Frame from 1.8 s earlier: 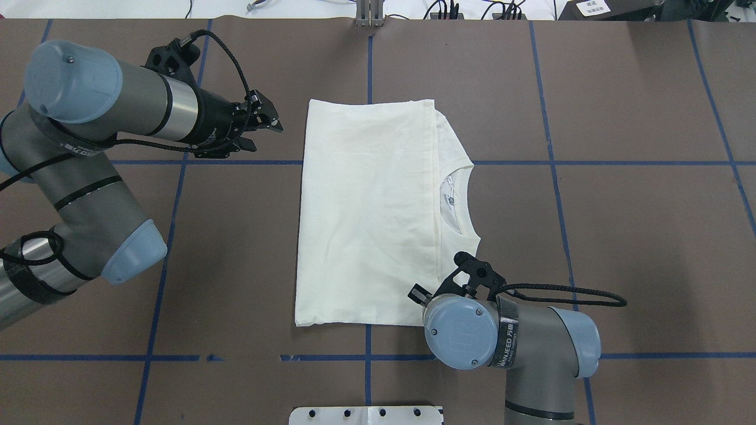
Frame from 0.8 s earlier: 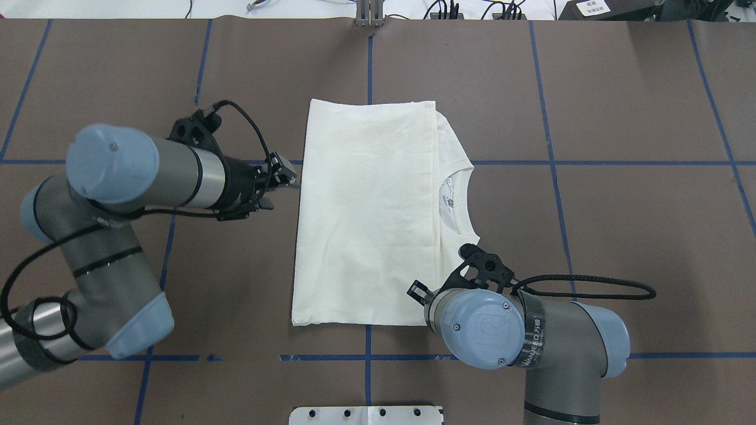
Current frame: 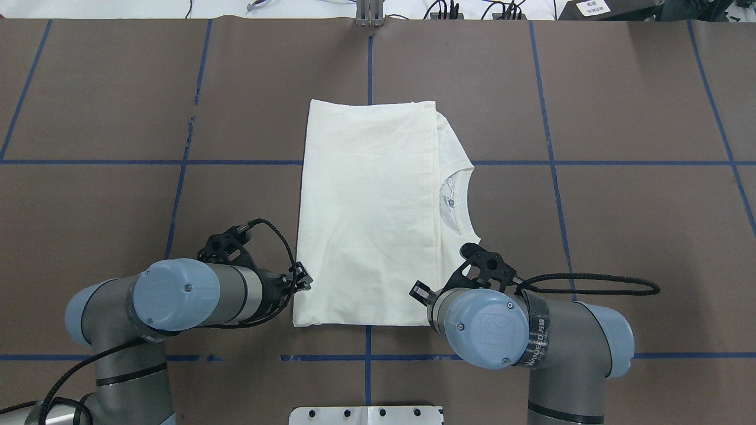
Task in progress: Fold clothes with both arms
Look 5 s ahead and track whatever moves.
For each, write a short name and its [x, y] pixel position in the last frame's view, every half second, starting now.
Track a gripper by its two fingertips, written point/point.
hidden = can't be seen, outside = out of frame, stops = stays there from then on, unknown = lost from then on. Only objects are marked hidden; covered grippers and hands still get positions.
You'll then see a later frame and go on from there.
white T-shirt: [379, 214] [380, 216] [380, 219] [381, 223] [383, 232] [386, 234] [387, 225] [386, 215] [383, 209] stops
robot's left gripper: [286, 300]/[308, 284] [288, 309]/[307, 296] [298, 309]/[301, 308] [305, 318]/[306, 318] [298, 337]/[298, 336] [319, 250]/[319, 249] [313, 198]/[313, 197] [315, 165]/[315, 165] [309, 137]/[316, 134] [277, 160]/[286, 156] [288, 173]/[289, 173]
robot's right gripper: [437, 305]/[438, 306] [437, 305]/[438, 306] [436, 305]/[437, 306] [437, 320]/[438, 321] [448, 326]/[449, 326] [443, 244]/[443, 244] [435, 209]/[436, 209] [440, 191]/[440, 192] [440, 182]/[441, 182] stops

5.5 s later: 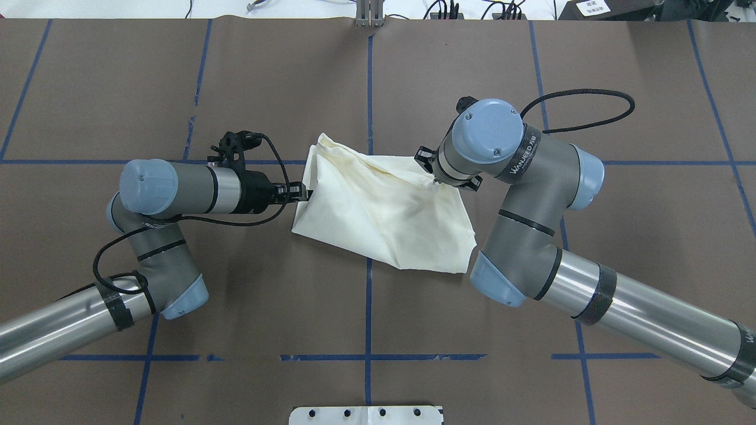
robot's left gripper: [313, 195]/[313, 195] [317, 249]/[317, 249] [306, 264]/[306, 264] [312, 228]/[312, 227] [327, 204]/[327, 204] [326, 232]/[326, 232] [317, 252]/[317, 252] [302, 261]/[302, 261] [230, 229]/[230, 229] [63, 198]/[63, 198] outside
robot's right gripper: [439, 178]/[440, 178] [435, 176]/[436, 176] [437, 173]/[438, 174] [435, 148]/[450, 158] [415, 132]/[453, 157] [414, 133]/[451, 157] [413, 132]/[450, 156] [415, 130]/[453, 155] [482, 128]/[521, 153] [621, 135]/[664, 147] [741, 118]/outside

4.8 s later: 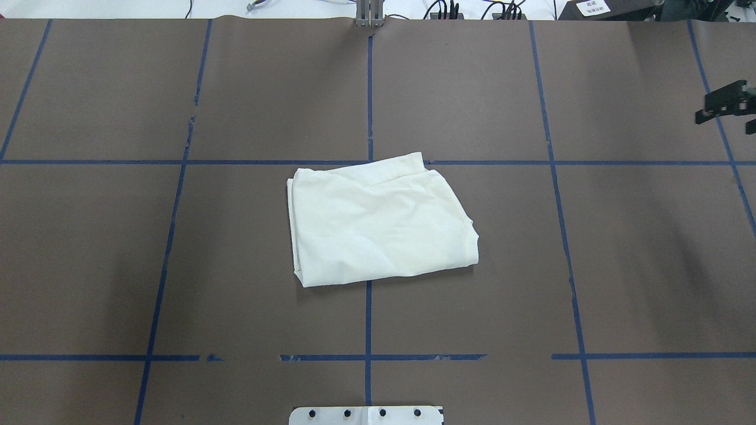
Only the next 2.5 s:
robot's right gripper: [697, 121]/[744, 130] outside outside outside stops

